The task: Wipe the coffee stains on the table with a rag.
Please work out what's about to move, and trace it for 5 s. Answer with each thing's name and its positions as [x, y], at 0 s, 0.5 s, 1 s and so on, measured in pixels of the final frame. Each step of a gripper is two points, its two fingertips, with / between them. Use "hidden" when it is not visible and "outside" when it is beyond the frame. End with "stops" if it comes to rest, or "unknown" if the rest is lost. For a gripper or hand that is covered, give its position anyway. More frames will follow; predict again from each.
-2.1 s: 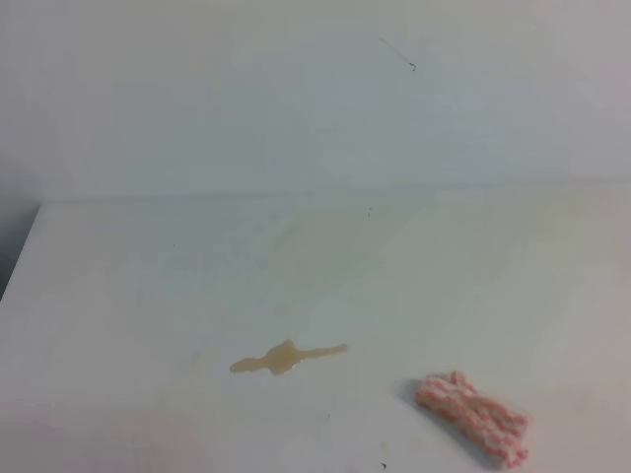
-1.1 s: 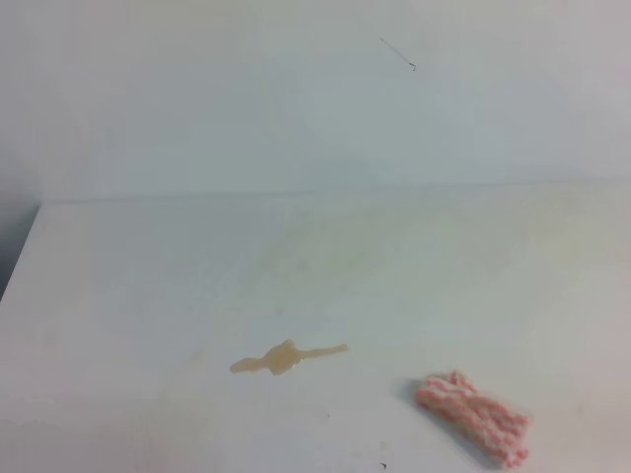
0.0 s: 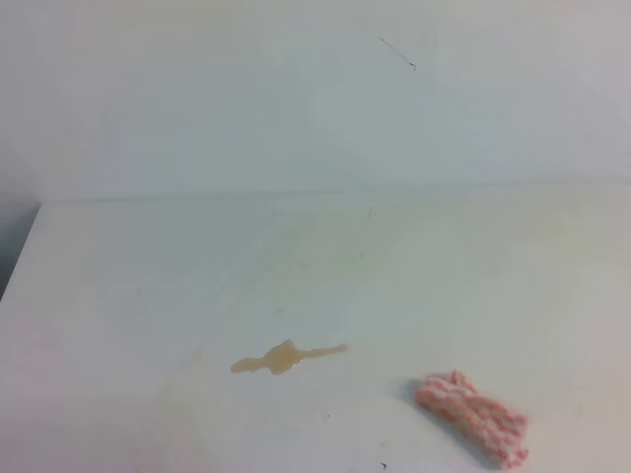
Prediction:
pink and white rag: [474, 418] [474, 418] [474, 418] [474, 418] [474, 418] [430, 389] [386, 361] [321, 352] [246, 369] [237, 359] [294, 338]
black robot gripper: outside outside [600, 339]/[597, 315] [466, 373]/[500, 381] [439, 392]/[465, 404] [395, 362]/[422, 380] [351, 332]/[378, 356] [286, 325]/[314, 350] [206, 348]/[238, 369] [191, 343]/[229, 359] [246, 323]/[286, 337]

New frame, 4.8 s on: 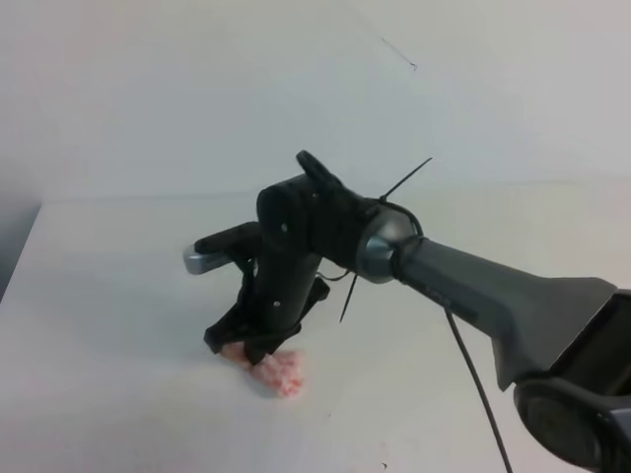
pink and white rag: [262, 362] [341, 302] [402, 333] [417, 346] [432, 358] [444, 369] stops
black robot gripper: [214, 350]/[253, 363] [294, 284]/[334, 300] [364, 331]/[396, 336] outside outside outside outside outside outside outside outside

